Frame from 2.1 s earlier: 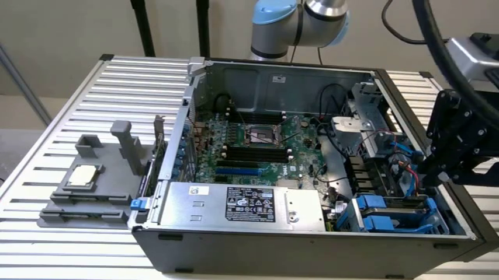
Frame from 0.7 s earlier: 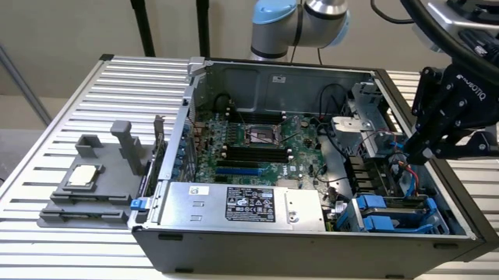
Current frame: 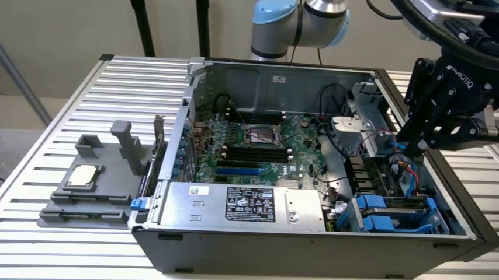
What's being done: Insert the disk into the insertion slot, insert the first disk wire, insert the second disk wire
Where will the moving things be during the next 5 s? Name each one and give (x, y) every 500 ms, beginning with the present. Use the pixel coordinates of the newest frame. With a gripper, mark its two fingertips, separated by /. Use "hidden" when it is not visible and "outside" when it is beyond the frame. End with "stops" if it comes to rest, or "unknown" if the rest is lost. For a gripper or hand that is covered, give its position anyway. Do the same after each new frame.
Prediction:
gripper: (404, 141)/(411, 155) (407, 142)/(414, 155) (407, 142)/(415, 155) (409, 144)/(417, 157) (411, 148)/(420, 160) (410, 150)/(418, 162) (411, 153)/(416, 160) (411, 154)/(416, 161) (411, 153)/(417, 160) (410, 150)/(418, 161) (407, 147)/(415, 158)

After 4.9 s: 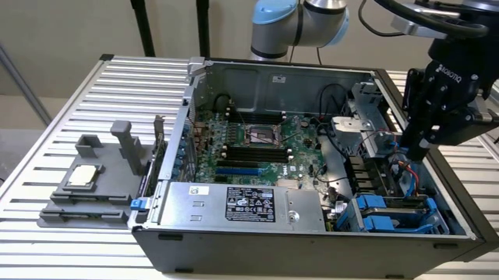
gripper: (407, 147)/(415, 158) (407, 147)/(414, 156) (411, 152)/(411, 153) (412, 154)/(412, 154) (418, 164)/(422, 168) (426, 179)/(430, 184) (429, 188)/(432, 193) (427, 185)/(435, 195) (429, 170)/(448, 194) (419, 160)/(440, 187) (410, 149)/(429, 172)

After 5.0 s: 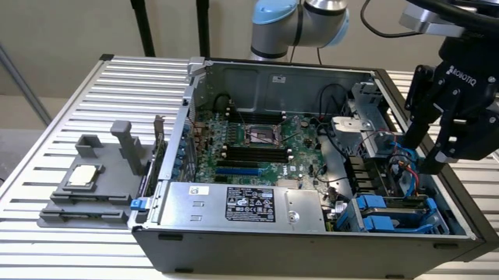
gripper: (410, 149)/(429, 172) (407, 150)/(425, 173) (407, 153)/(424, 175) (409, 156)/(423, 174) (408, 154)/(422, 172) (405, 150)/(419, 167) (409, 154)/(420, 166) (411, 155)/(421, 167) (413, 158)/(420, 166) (414, 158)/(421, 166) (413, 157)/(424, 168)

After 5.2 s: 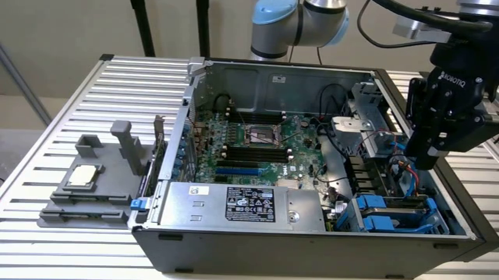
blue disk data cable: (405, 149) (405, 149) (406, 149) (406, 149) (406, 150) (407, 151) (406, 152) (406, 154) (405, 156) stops
gripper: (413, 157)/(424, 168) (416, 159)/(422, 166) (417, 161)/(423, 167) (418, 162)/(421, 165) (418, 167)/(421, 170) (416, 173)/(419, 177) (411, 178)/(414, 182) (409, 179)/(411, 183) (407, 191)/(409, 196) stops

